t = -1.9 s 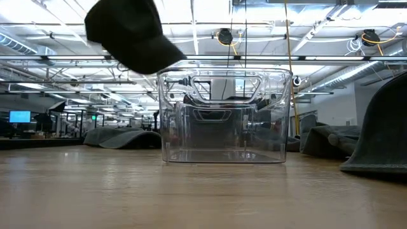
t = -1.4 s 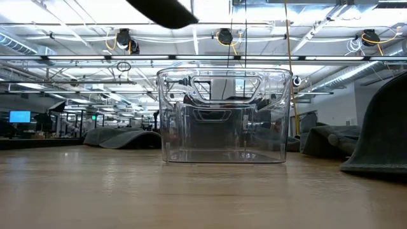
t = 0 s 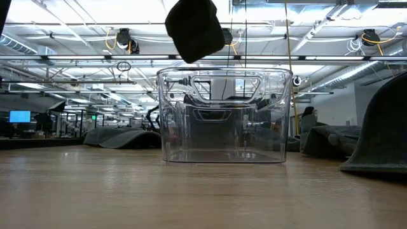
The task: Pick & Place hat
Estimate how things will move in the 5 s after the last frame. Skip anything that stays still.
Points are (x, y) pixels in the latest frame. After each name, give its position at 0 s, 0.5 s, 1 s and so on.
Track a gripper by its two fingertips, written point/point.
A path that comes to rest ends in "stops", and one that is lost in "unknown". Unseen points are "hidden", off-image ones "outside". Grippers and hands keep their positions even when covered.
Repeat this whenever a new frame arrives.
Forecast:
black baseball cap: (195, 29) (197, 34) (207, 59) (207, 81) (207, 98) (207, 102) stops
robot's left gripper: outside outside (209, 18)/(209, 18) (209, 45)/(209, 45) (210, 62)/(210, 62) (209, 73)/(209, 73) (213, 70)/(212, 74) (211, 63)/(210, 75) (205, 37)/(213, 41) outside outside

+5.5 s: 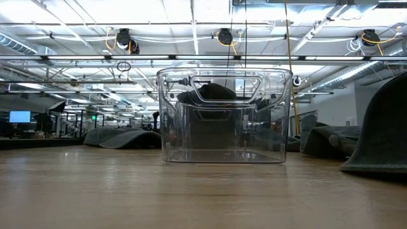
black baseball cap: (388, 128) (388, 128) (388, 128) (388, 128) (388, 128) (388, 128) (388, 128) (388, 128) (388, 128) (379, 122) (307, 35)
robot's right gripper: outside outside outside outside outside outside outside (391, 42)/outside outside outside outside

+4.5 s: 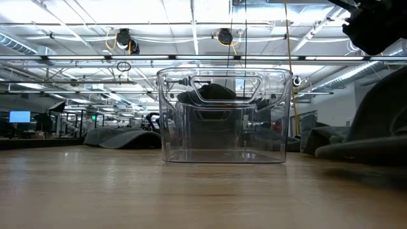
black baseball cap: (379, 122) (307, 35) (289, 6) (273, 8) (234, 4) hidden hidden hidden hidden hidden hidden

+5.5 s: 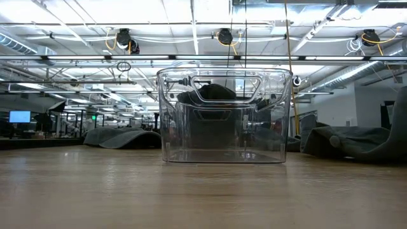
black baseball cap: hidden hidden hidden hidden hidden (205, 1) (207, 3) (206, 3) (240, 4) (235, 14) (224, 34)

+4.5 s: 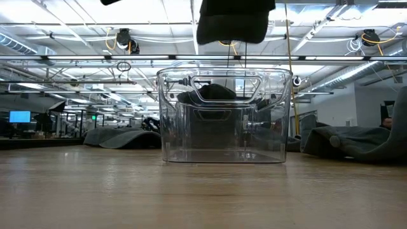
black baseball cap: (208, 104) (208, 104) (208, 104) (208, 104) (208, 106) (208, 107) (208, 108) (207, 109) (207, 112) stops
black baseball cap: (235, 14) (224, 34) (218, 60) (209, 78) (210, 90) (211, 93) (211, 95) (211, 96) (211, 101) (212, 106) (212, 105)
robot's right gripper: outside outside (215, 28)/(215, 28) (209, 49)/(209, 49) (212, 75)/(212, 76) (209, 68)/(211, 72) (211, 48)/(211, 52) (213, 75)/(213, 75) (216, 83)/(216, 83) (215, 93)/(215, 93) (220, 38)/(220, 38)

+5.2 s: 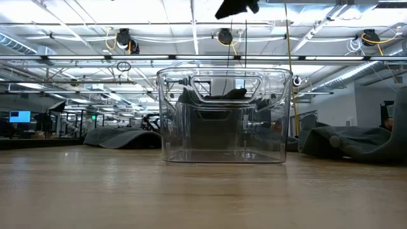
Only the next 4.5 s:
gray baseball cap: (123, 138) (123, 138) (123, 138) (123, 138) (123, 138) (123, 138) (123, 138) (125, 134) (127, 129) (124, 137)
robot's left gripper: outside outside (140, 1)/outside (131, 30)/(137, 29) (132, 55)/(137, 58) (139, 73)/(147, 76) (144, 94)/(152, 97) (149, 113)/(157, 120) (148, 119)/(152, 124) (151, 126)/(151, 127)
robot's right gripper: (225, 17)/(225, 17) outside outside outside outside outside outside outside stops

